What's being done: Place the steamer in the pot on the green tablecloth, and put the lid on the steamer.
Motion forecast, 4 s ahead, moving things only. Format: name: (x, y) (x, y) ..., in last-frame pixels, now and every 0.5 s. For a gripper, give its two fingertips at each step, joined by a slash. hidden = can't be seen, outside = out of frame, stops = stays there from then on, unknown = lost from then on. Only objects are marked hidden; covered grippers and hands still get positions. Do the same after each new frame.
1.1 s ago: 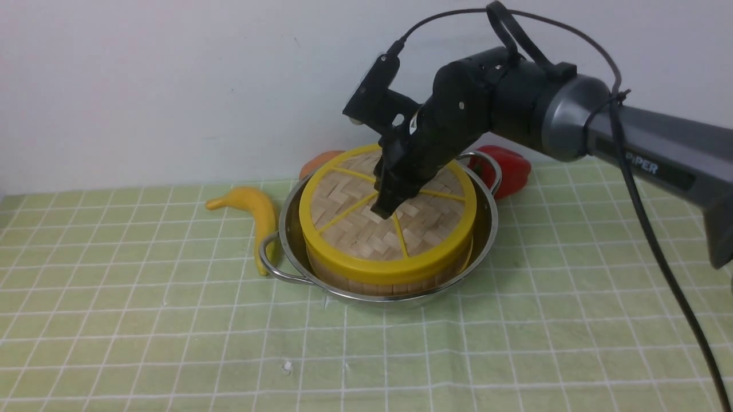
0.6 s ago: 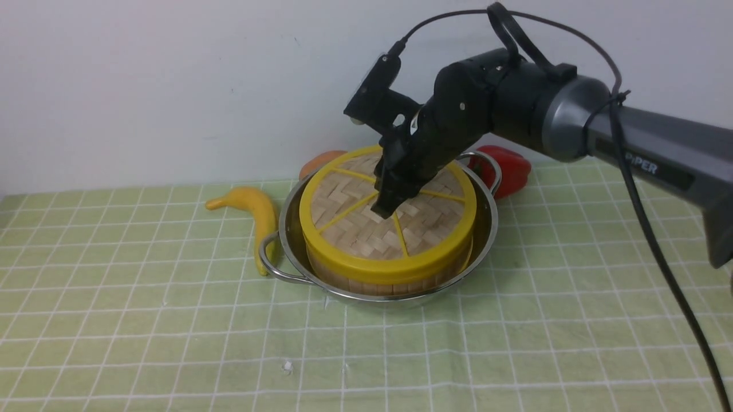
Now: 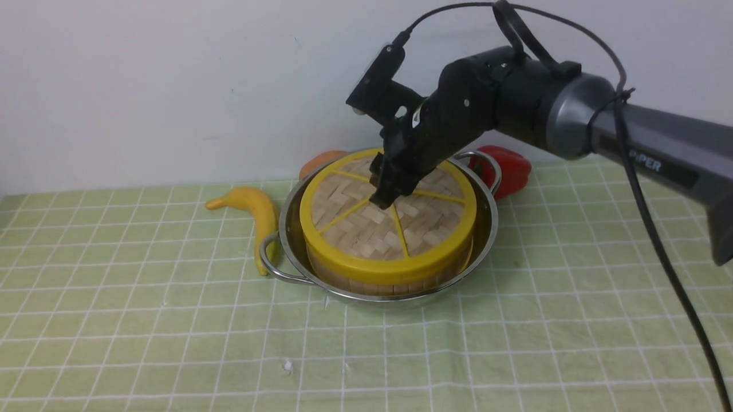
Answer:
robot's right gripper: (378, 184)/(393, 164) (398, 119)/(414, 101) (432, 0)/(433, 0) (427, 3)/(430, 2) (680, 199)/(687, 196) outside outside stops

